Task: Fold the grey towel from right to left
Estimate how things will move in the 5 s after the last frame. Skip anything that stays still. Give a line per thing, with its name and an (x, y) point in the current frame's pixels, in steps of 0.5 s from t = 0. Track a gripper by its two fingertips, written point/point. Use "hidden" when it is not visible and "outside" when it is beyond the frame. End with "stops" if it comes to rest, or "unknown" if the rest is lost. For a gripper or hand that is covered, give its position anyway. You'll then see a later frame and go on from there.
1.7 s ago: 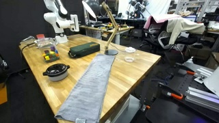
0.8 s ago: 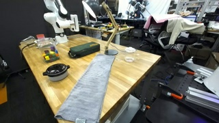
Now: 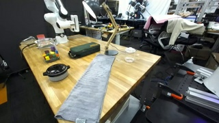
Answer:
gripper: outside outside (130, 2)/outside (113, 15)/(103, 14) (112, 15)/(101, 14) (110, 22)/(99, 23) (109, 32)/(98, 35) (109, 31)/(97, 33) (109, 36)/(98, 38) (104, 43)/(93, 44) (106, 44)/(96, 45)

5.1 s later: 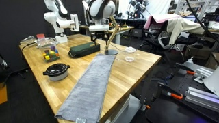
gripper: (106, 45)/(96, 45) (106, 45)/(96, 46) (105, 49)/(95, 49) (104, 51)/(94, 51) (102, 52)/(93, 53) (103, 52)/(94, 52) (103, 53)/(95, 53) stops

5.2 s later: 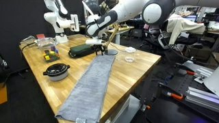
grey towel: (89, 91) (89, 91) (88, 91) (88, 91) (88, 90) (87, 91) (87, 92) (87, 92) (87, 92) (86, 95) (85, 97)
gripper: (102, 55)/(97, 55) (100, 55)/(99, 55) (95, 55)/(95, 55) (91, 53)/(91, 53) (90, 44)/(90, 44) (91, 45)/(91, 45) (88, 50)/(88, 50) (90, 51)/(90, 51) (90, 52)/(89, 52) (70, 64)/(70, 64) (63, 71)/(62, 71)

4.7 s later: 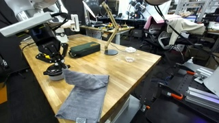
gripper: (64, 69)/(64, 69) (65, 72)/(64, 72) (74, 74)/(74, 74) (67, 74)/(66, 74) (75, 88)/(74, 89) (73, 96)/(73, 97) (69, 101)/(68, 103) (70, 100)/(67, 103) (70, 99)/(66, 104) (83, 78)/(75, 89) (87, 75)/(80, 86)

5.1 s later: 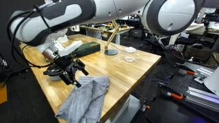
gripper: (87, 75)/(80, 86) (84, 80)/(77, 90) (84, 82)/(78, 92) (85, 86)/(79, 96) (83, 86)/(77, 96) (79, 84)/(72, 94) (79, 85)/(71, 95) (77, 85)/(69, 95) (78, 84)/(69, 95) (77, 86)/(68, 98) (79, 86)/(70, 98)

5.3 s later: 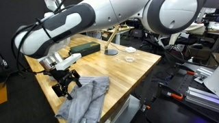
gripper: (80, 87)/(71, 99) (80, 90)/(75, 97) (79, 92)/(77, 95) (79, 92)/(77, 95) (79, 87)/(73, 95) (80, 84)/(71, 95) (80, 84)/(71, 96) (79, 88)/(75, 94) (78, 89)/(76, 92) (77, 88)/(75, 91) (78, 90)/(77, 91)

